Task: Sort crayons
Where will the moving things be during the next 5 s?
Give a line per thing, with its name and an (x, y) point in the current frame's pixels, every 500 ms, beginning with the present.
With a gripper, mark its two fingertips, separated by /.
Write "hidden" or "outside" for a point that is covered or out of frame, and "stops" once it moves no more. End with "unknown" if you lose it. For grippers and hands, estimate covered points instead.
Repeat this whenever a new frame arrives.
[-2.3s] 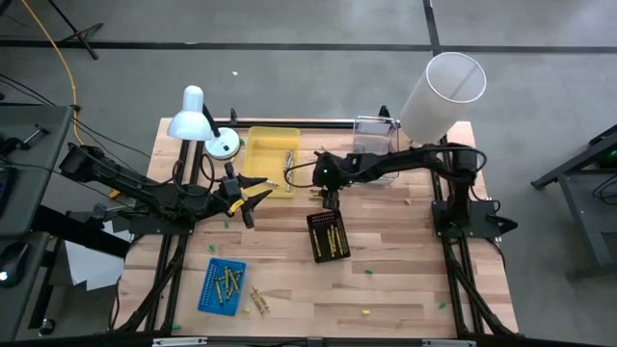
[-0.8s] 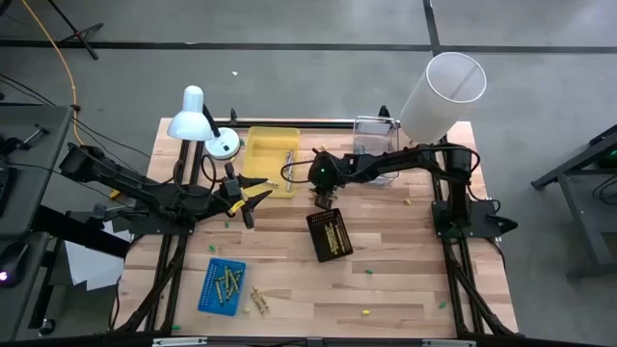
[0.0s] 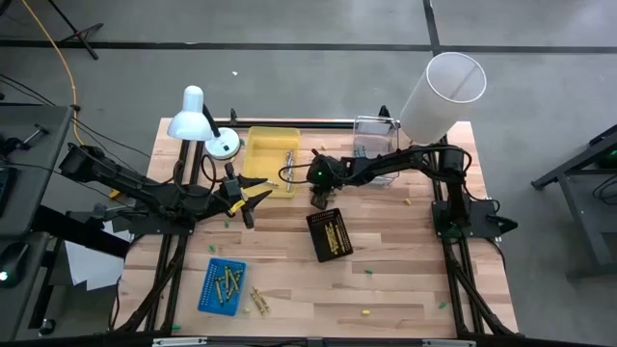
brass anchor bolt: (321, 197) hidden hidden hidden (319, 198) (309, 221) (260, 255) (231, 274) (227, 273) stops
robot's left gripper: (268, 180)/(272, 190) (268, 180)/(272, 190) (261, 174)/(266, 183) (259, 179)/(264, 189) (271, 193)/(273, 204) (270, 183)/(273, 193) (273, 194)/(274, 204) (258, 200)/(256, 211) stops
robot's right gripper: (313, 189)/(315, 184) (319, 188)/(320, 187) (317, 181)/(317, 181) (325, 183)/(325, 183) (323, 199)/(323, 199) (319, 217)/(319, 217) (263, 256)/(263, 256) (230, 278)/(230, 278) (223, 270)/(223, 270) (224, 269)/(224, 268) (225, 275)/(223, 263)

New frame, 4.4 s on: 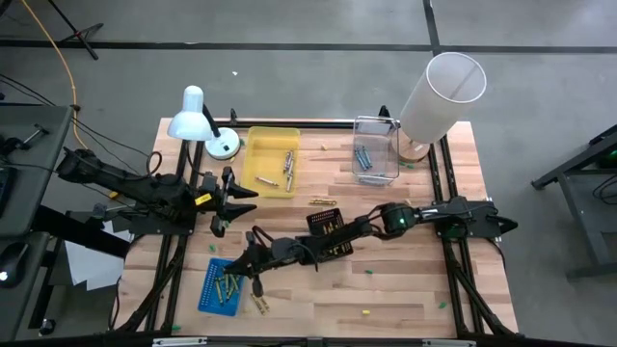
robot's left gripper: (258, 195)/(257, 206) (259, 195)/(257, 206) (259, 197)/(258, 207) (259, 198)/(258, 208) (259, 198)/(258, 209) (266, 191)/(267, 202) (269, 193)/(270, 204) (269, 195)/(270, 205) (271, 202)/(271, 213) (293, 245)/(289, 257) (276, 299)/(269, 308)
robot's right gripper: (224, 270)/(224, 269) (225, 274)/(224, 262) (243, 264)/(240, 251) (271, 248)/(268, 235) (323, 215)/(326, 203) (343, 199)/(348, 187) stops

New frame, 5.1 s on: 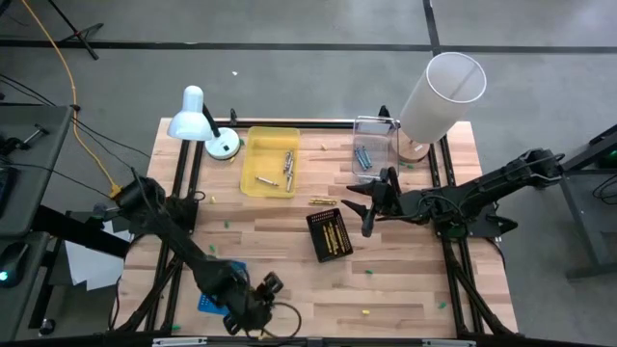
brass anchor bolt: hidden hidden hidden hidden hidden hidden (290, 239) (296, 211) (296, 200) (297, 196) (318, 224)
robot's left gripper: (275, 306)/(267, 314) (276, 303)/(268, 311) (272, 299)/(264, 306) (269, 295)/(261, 303) (272, 292)/(269, 295) (274, 282)/(274, 282) (296, 239)/(296, 239) (297, 204)/(297, 204) (299, 198)/(299, 198) (299, 195)/(299, 195) (317, 224)/(317, 224)

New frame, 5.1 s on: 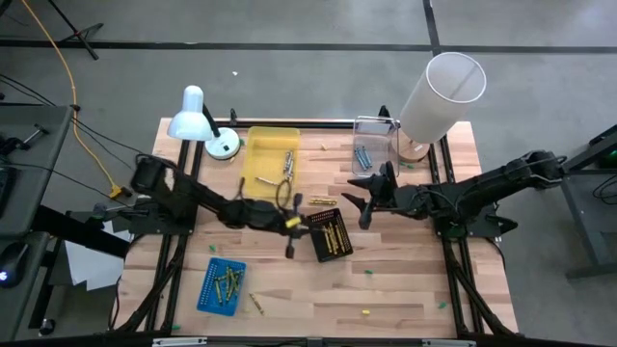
brass anchor bolt: (322, 229) (329, 231) (329, 245) (329, 241) (329, 240) (329, 240) (329, 240) (328, 240) (325, 243) (318, 246) (318, 246)
robot's left gripper: (323, 229)/(323, 229) (336, 231)/(336, 232) (333, 219)/(334, 230) (313, 210)/(313, 221) (304, 204)/(304, 205) (302, 201)/(302, 201) (292, 193)/(292, 193) stops
robot's right gripper: (342, 194)/(348, 182) (343, 194)/(348, 183) (343, 194)/(348, 183) (346, 197)/(351, 187) (346, 198)/(352, 188) (353, 221)/(356, 213) (355, 230)/(355, 230) (351, 234)/(351, 234) (346, 240)/(346, 240) (347, 232)/(347, 232) (334, 205)/(334, 205)

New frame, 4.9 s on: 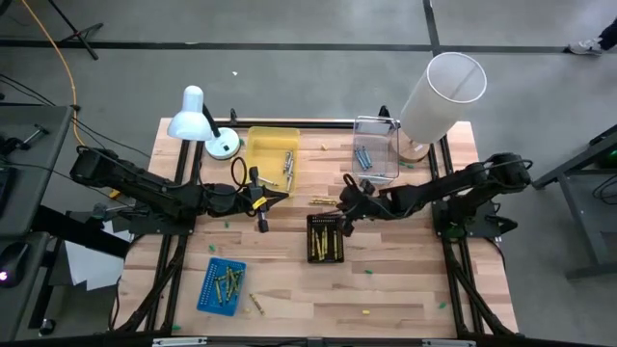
brass anchor bolt: (325, 200) (325, 200) (325, 200) (325, 200) hidden hidden hidden hidden (330, 197) (327, 209) (317, 232)
robot's left gripper: (289, 195)/(289, 195) (280, 187)/(280, 187) (258, 180)/(258, 180) (255, 181)/(255, 181) (255, 181)/(255, 181) (255, 181)/(255, 181) (255, 181)/(255, 181) (256, 184)/(256, 184) (255, 192)/(255, 192) (253, 185)/(253, 185) (253, 185)/(253, 185)
robot's right gripper: (337, 206)/(337, 206) (319, 201)/(319, 201) (316, 194)/(318, 188) (321, 196)/(321, 190) (322, 201)/(322, 194) (323, 196)/(323, 191) (324, 195)/(324, 194) (319, 179)/(319, 179) (325, 188)/(325, 188) (325, 211)/(325, 211) (314, 228)/(314, 228)

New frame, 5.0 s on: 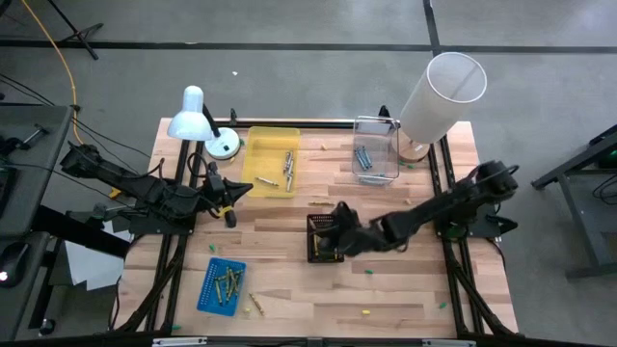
brass anchor bolt: (317, 232) (322, 237) (323, 240) (324, 243) stops
robot's right gripper: (314, 228)/(314, 228) (321, 232)/(321, 231) (320, 239)/(323, 237) (317, 225)/(321, 219) (319, 194)/(322, 186) (320, 192)/(322, 184) (319, 191)/(321, 184) (312, 197)/(314, 190) (325, 202)/(325, 195) (328, 209)/(328, 202) (329, 208)/(329, 203)

